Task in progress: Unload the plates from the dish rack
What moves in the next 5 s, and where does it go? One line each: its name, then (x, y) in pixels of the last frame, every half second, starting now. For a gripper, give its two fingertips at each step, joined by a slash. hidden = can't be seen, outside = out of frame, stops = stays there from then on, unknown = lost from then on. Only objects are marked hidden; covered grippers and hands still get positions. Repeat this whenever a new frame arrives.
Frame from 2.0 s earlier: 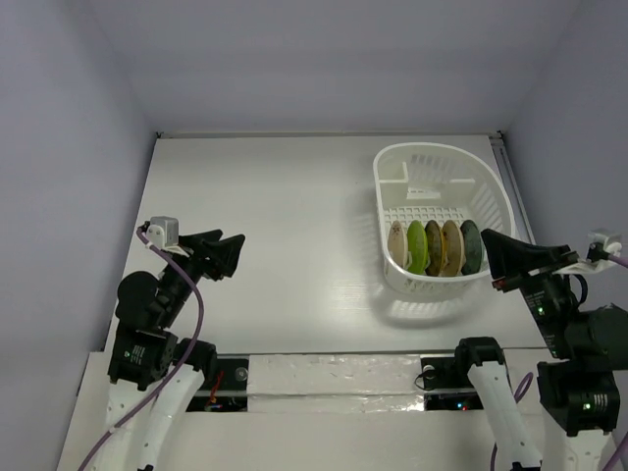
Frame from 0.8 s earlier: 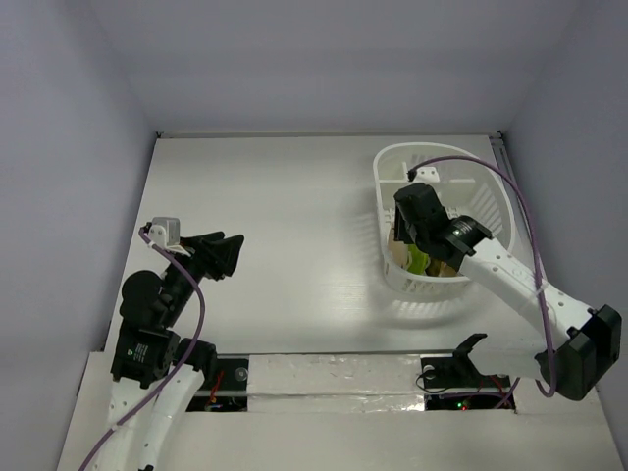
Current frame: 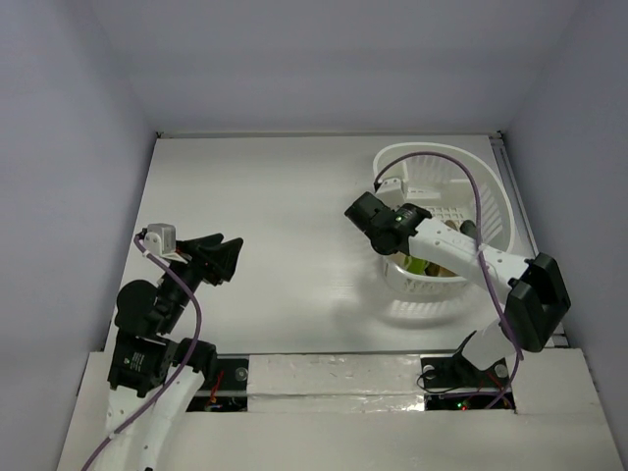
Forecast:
cream plate with dark patch: (397, 245) hidden (314, 190) (291, 213) (278, 233) (280, 237) stops
lime green plate: (417, 247) (417, 247) (417, 247) (417, 247) (417, 247) (417, 247) (417, 247) (417, 247) (416, 247) (415, 246) (391, 226)
right gripper: (391, 240)/(405, 242) (392, 223)/(399, 226) (353, 203)/(360, 206) (302, 213)/(308, 216) (288, 234)/(294, 237) (317, 227)/(324, 232) (353, 213)/(362, 218) (378, 214)/(388, 219) (394, 227)/(404, 230) (410, 239)/(421, 240) (395, 225)/(402, 227)

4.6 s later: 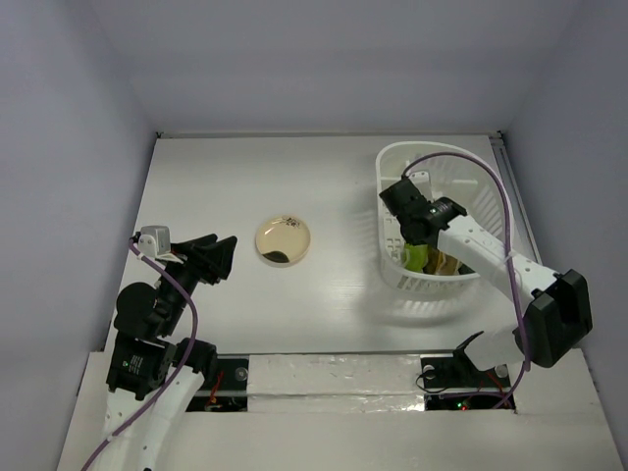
lime green plate: (415, 246) (385, 221) (355, 196) (306, 205) (281, 230) (279, 239) stops
yellow patterned plate with brown rim: (434, 247) (434, 247) (434, 247) (434, 247) (434, 247) (434, 247) (434, 247) (434, 247) (432, 247) (425, 226) (415, 199)
right gripper: (412, 239)/(419, 240) (391, 222)/(398, 224) (370, 204)/(376, 207) (325, 208)/(330, 211) (300, 225)/(304, 230) (298, 238)/(310, 241) (379, 225)/(392, 230) (416, 236)/(432, 240) (424, 239)/(435, 240) (424, 224)/(431, 225) (422, 204)/(428, 206)

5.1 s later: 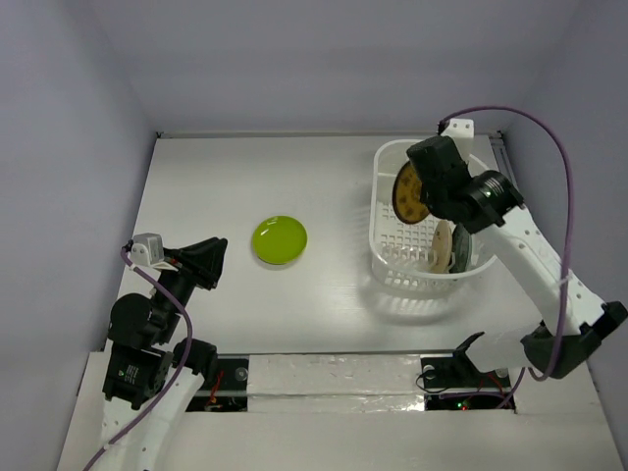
yellow patterned plate with brown rim: (412, 191) (289, 208) (279, 231) (279, 238) stops
beige plate with small motifs: (442, 246) (442, 246) (442, 246) (442, 246) (442, 246) (442, 246) (441, 245) (439, 239) (408, 223) (323, 192) (278, 229)
right gripper: (421, 198)/(427, 201) (310, 207)/(315, 211) (298, 229)/(303, 233) (293, 242)/(306, 246) (357, 236)/(375, 240) (429, 232)/(449, 238) (436, 234)/(446, 235) (437, 225)/(444, 226) (411, 212)/(418, 214) (341, 198)/(347, 201) (297, 227)/(301, 230)

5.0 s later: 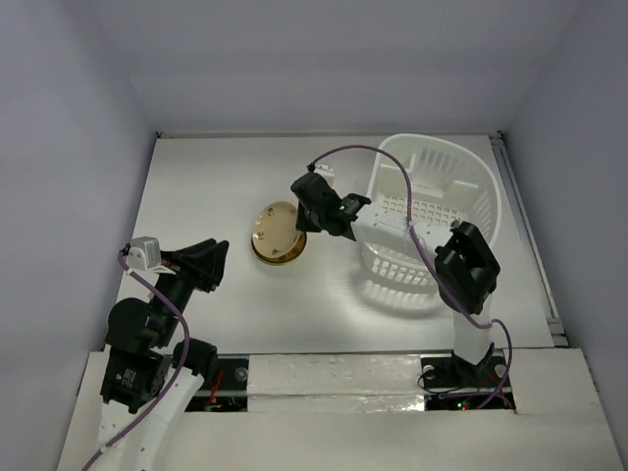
blue patterned plate: hidden hidden (450, 243) (450, 243) (452, 239) (457, 220) (403, 169) (292, 211) (280, 232) (281, 237) (283, 237)
right gripper: (296, 227)/(301, 231) (302, 232)/(316, 237) (414, 207)/(429, 217) (426, 232)/(462, 238) (445, 232)/(458, 233) (450, 213)/(458, 214) (418, 183)/(425, 186) (310, 211)/(315, 215) (297, 231)/(302, 236) (291, 238)/(306, 243) (301, 229)/(314, 239)

